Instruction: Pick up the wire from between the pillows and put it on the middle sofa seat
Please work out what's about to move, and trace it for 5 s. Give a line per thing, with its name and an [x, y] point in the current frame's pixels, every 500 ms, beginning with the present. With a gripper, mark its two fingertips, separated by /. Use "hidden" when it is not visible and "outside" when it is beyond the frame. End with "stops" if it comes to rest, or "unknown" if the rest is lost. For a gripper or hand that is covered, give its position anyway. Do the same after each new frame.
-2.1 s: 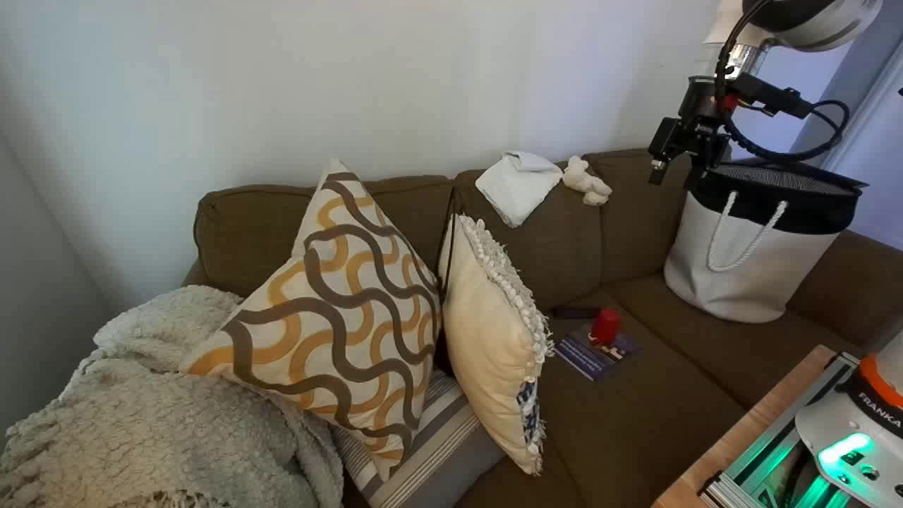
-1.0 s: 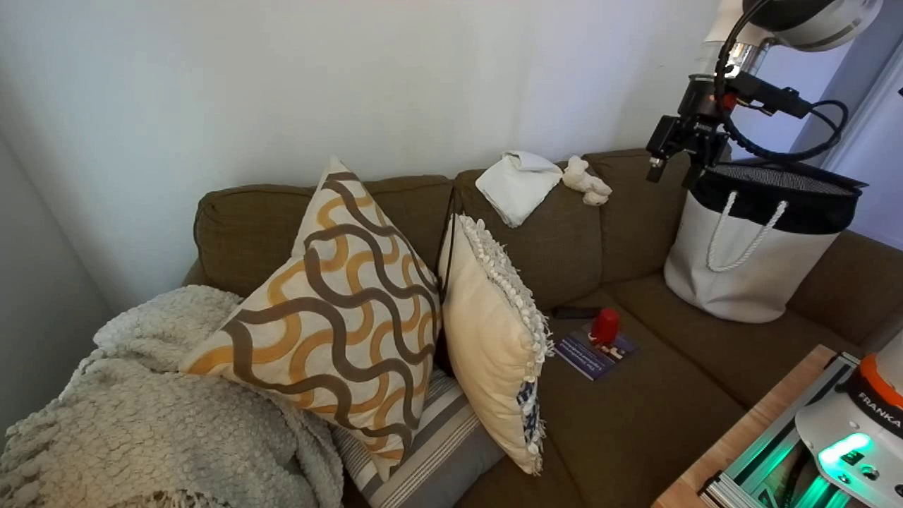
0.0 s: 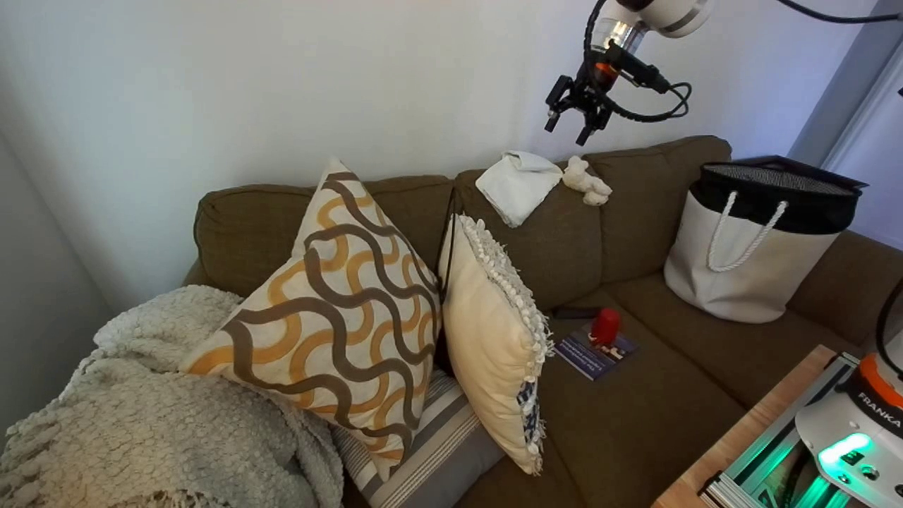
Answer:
gripper: [580, 145]/[551, 133] [570, 145]/[542, 133] [535, 151]/[512, 142] [509, 177]/[491, 167] [498, 170]/[477, 156] [490, 188]/[465, 169] [495, 200]/[466, 184] [518, 208]/[486, 202] [513, 201]/[482, 196] [497, 183]/[467, 180] [488, 187]/[461, 186]

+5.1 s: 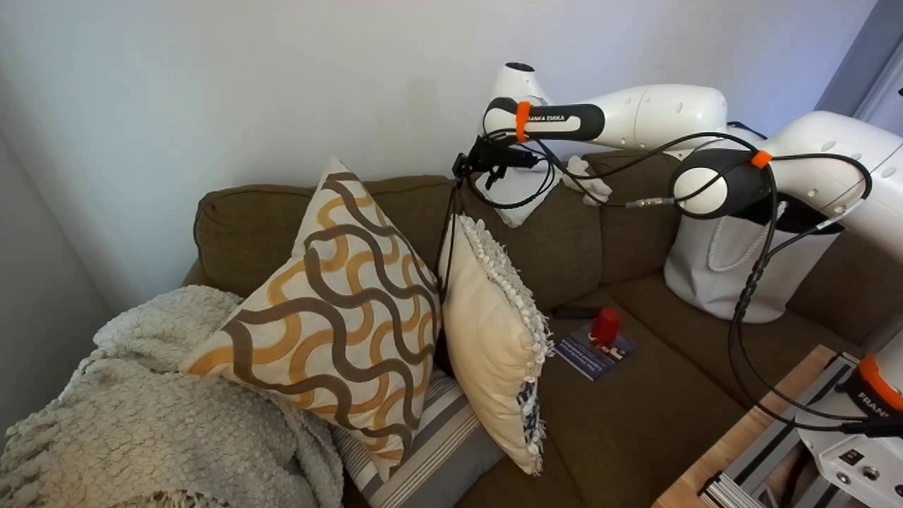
black wire hanger: [446, 254] [446, 254] [446, 254] [445, 255] [444, 252] [447, 218] [462, 154] [534, 117] [577, 124] [588, 129] [603, 159]
gripper: [488, 187]/[461, 187] [487, 187]/[460, 187] [479, 180]/[452, 178] [460, 216]/[436, 213] [451, 208]/[444, 206] [453, 192]/[451, 192] [478, 112]/[477, 111] [563, 71]/[561, 70] [622, 86]/[620, 86] [623, 86]/[621, 86] [633, 105]/[632, 105]

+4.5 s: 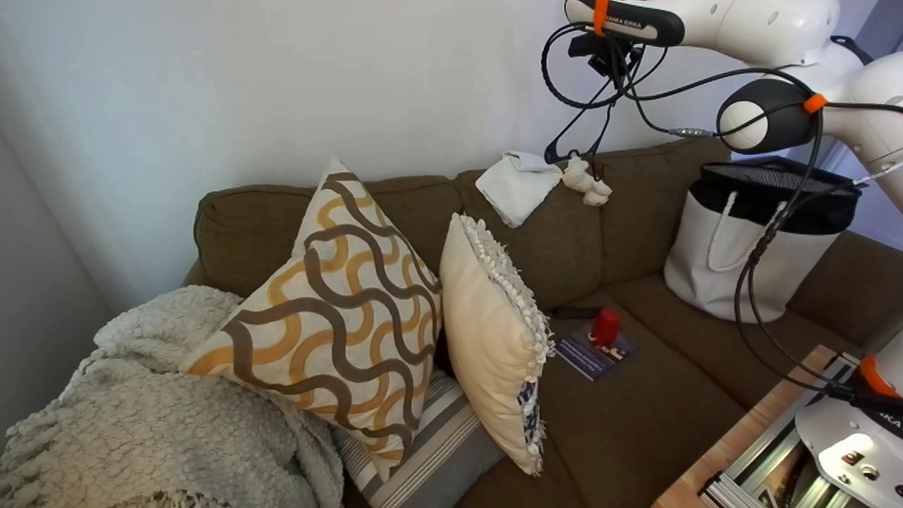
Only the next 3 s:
black wire hanger: [588, 130] [604, 162] [620, 179] [637, 195] [604, 220] [589, 255] [580, 279]
gripper: [623, 85]/[622, 86] [634, 107]/[633, 107] [665, 138]/[663, 139] [666, 145]/[665, 146] [636, 180]/[635, 180] [646, 219]/[645, 220] [638, 246]/[637, 246]

